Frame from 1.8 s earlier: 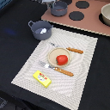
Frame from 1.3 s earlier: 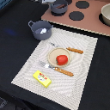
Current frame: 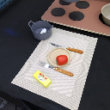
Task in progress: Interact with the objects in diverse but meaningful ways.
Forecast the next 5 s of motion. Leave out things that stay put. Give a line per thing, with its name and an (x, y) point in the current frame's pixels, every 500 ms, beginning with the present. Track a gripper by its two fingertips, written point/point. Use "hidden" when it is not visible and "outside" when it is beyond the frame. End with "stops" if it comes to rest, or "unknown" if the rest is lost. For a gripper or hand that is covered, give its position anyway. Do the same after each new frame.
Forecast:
small gray saucepan: (70, 0) (75, 6) (79, 11) (79, 15) (78, 13) (78, 12) stops
gripper: outside (65, 1)/(69, 1) (69, 7)/(73, 8) (69, 11)/(73, 11) (69, 9)/(73, 10) (68, 8)/(72, 9) (69, 8)/(73, 8) (70, 2)/(74, 3) outside outside outside

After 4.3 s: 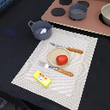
gripper: outside outside outside outside (64, 0)/outside (56, 10)/(59, 7) (52, 24)/(54, 20) (52, 38)/(53, 34) (58, 47)/(59, 42) (60, 51)/(60, 46) (60, 56)/(60, 52)

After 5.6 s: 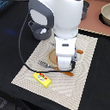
red toy tomato: (62, 60) (62, 60) (62, 60) (70, 51) (80, 37) (91, 12) (89, 3) (84, 1) (81, 1) (79, 4) (78, 9)
gripper: (63, 60)/(63, 56) (65, 63)/(65, 58) (65, 63)/(65, 59) (71, 59)/(71, 55) (86, 41)/(84, 37) (98, 14)/(95, 10) (96, 5)/(93, 1) (89, 3)/outside outside (83, 6)/(81, 4) (82, 11)/(80, 8)

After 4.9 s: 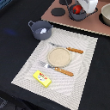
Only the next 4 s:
gripper: (81, 11)/(79, 8) (88, 0)/outside outside outside outside (89, 5)/(88, 2) (87, 17)/(86, 13) (85, 18)/(85, 14) (79, 19)/(80, 14)

